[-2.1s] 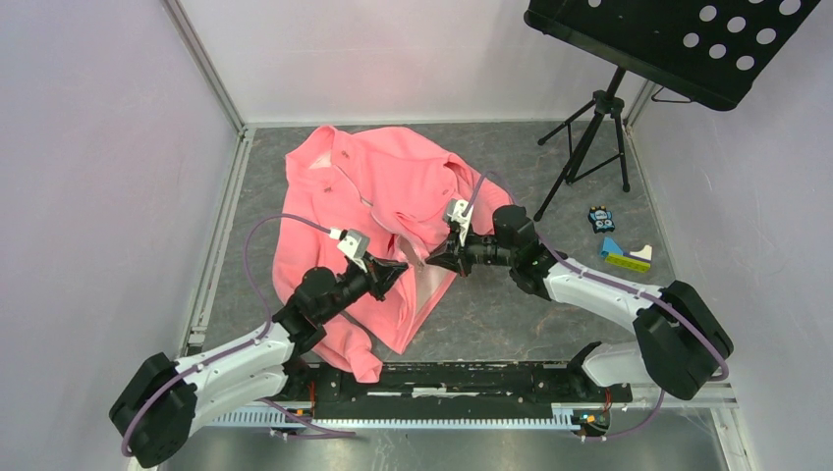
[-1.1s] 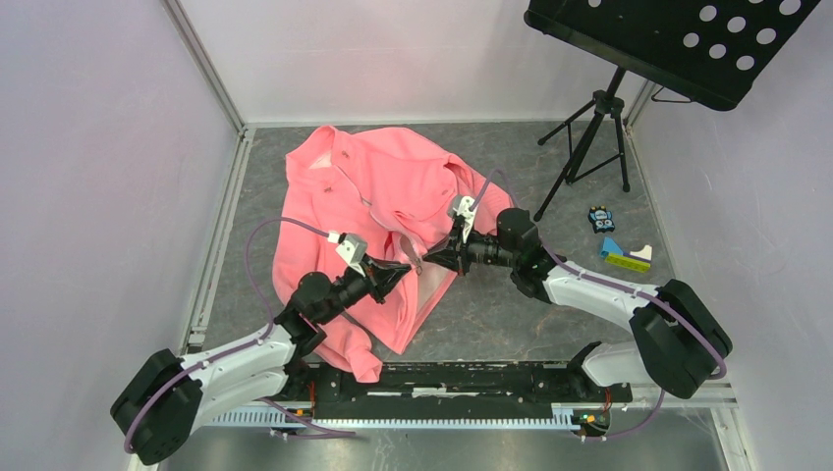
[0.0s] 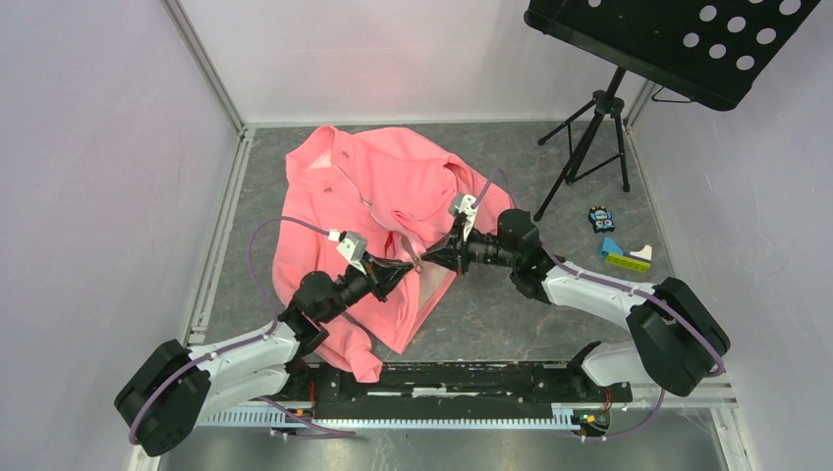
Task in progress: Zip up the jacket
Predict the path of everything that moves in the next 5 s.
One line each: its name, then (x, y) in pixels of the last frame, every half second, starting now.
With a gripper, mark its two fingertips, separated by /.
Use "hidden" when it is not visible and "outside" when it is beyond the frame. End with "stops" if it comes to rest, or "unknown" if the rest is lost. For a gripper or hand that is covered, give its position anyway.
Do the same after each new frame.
robot's left gripper: (411, 263)/(411, 263) (414, 262)/(414, 262) (414, 262)/(414, 262) (416, 265)/(416, 265) (418, 267)/(418, 267) (418, 272)/(418, 272) (418, 273)/(418, 273) (422, 274)/(422, 274) stops

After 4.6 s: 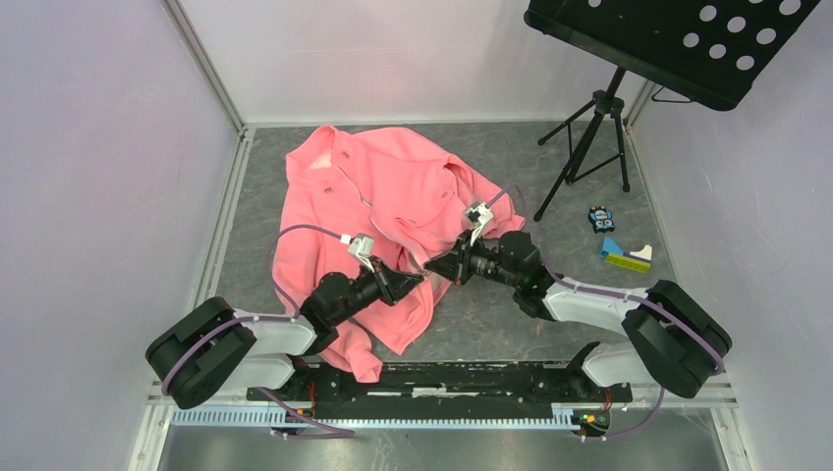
robot's left gripper: (422, 276)/(422, 276) (424, 279)/(424, 279) (428, 284)/(428, 284) (441, 295)/(441, 295) (423, 301)/(437, 303) (415, 294)/(434, 294) (427, 286)/(439, 286) (437, 289)/(437, 289) (426, 288)/(435, 289) (436, 288)/(436, 288) (436, 288)/(436, 288)
robot's right gripper: (425, 264)/(425, 264) (427, 266)/(427, 266) (433, 275)/(433, 275) (448, 283)/(448, 283) (451, 272)/(451, 272) (450, 274)/(450, 274) (447, 273)/(447, 273) (447, 273)/(447, 273) (446, 274)/(446, 274) (446, 275)/(446, 275) (451, 276)/(466, 261)

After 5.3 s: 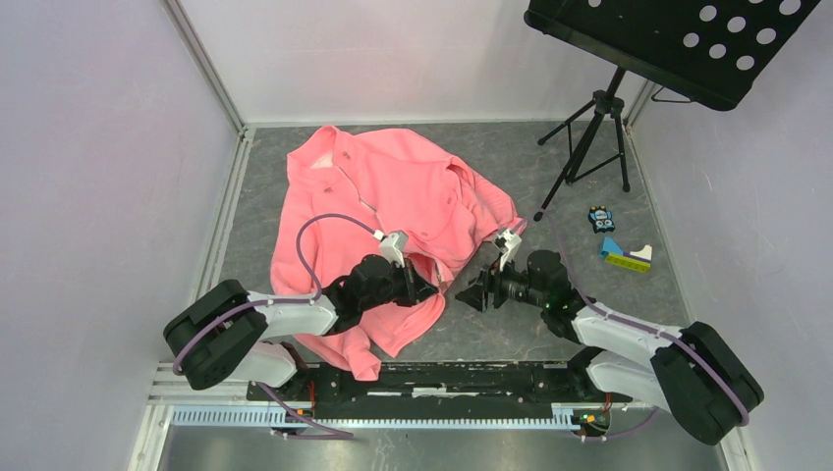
robot's left gripper: (437, 288)/(437, 288) (437, 289)/(437, 289) (438, 290)/(438, 290) (438, 290)/(438, 290) (438, 290)/(438, 290) (439, 292)/(439, 292) (443, 291)/(443, 291) (435, 296)/(448, 297) (399, 284)/(423, 285) (397, 278)/(422, 276) (414, 276)/(434, 277)
robot's right gripper: (455, 294)/(468, 283) (446, 288)/(452, 283) (442, 288)/(447, 283) (441, 288)/(445, 284) (443, 286)/(443, 286) (440, 278)/(440, 278) (429, 271)/(429, 271) (435, 262)/(435, 262) (441, 263)/(441, 263) (431, 266)/(443, 263) (449, 301)/(460, 293)

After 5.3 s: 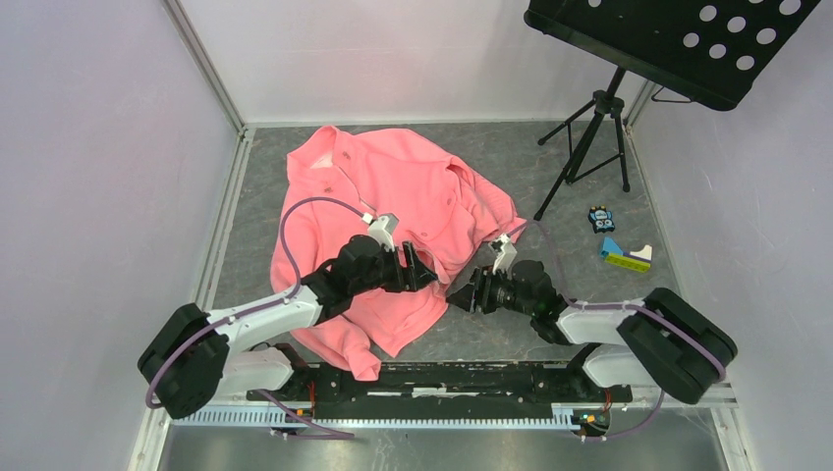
robot's left gripper: (415, 275)/(436, 276) (412, 274)/(435, 275) (412, 275)/(430, 275) (412, 277)/(430, 277) (412, 276)/(430, 277) (409, 275)/(429, 275) (419, 257)/(435, 260) (432, 267)/(442, 270) (435, 270)/(445, 273) (441, 265)/(441, 265) (425, 261)/(425, 261)
robot's right gripper: (446, 298)/(459, 295) (437, 282)/(442, 286) (436, 277)/(441, 281) (440, 278)/(444, 285) (441, 275)/(444, 281) (447, 271)/(447, 271) (446, 262)/(446, 262) (450, 262)/(450, 262) (451, 264)/(451, 264) (452, 264)/(452, 264) (472, 271)/(472, 271)

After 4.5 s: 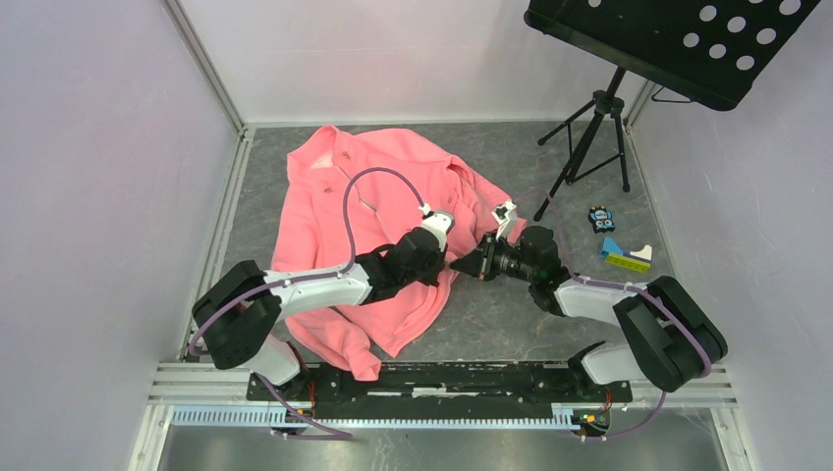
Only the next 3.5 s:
robot's left gripper: (441, 265)/(441, 265) (422, 261)/(422, 261) (367, 218)/(367, 218) (324, 176)/(324, 176) (311, 168)/(313, 168) (310, 164)/(341, 147) (348, 179)/(372, 180) (316, 173)/(343, 201)
robot's right gripper: (452, 264)/(452, 264) (477, 274)/(477, 274) (492, 277)/(492, 277) (501, 280)/(501, 280) (502, 273)/(502, 273) (505, 258)/(534, 250) (522, 219)/(560, 200) (565, 205)/(614, 189)

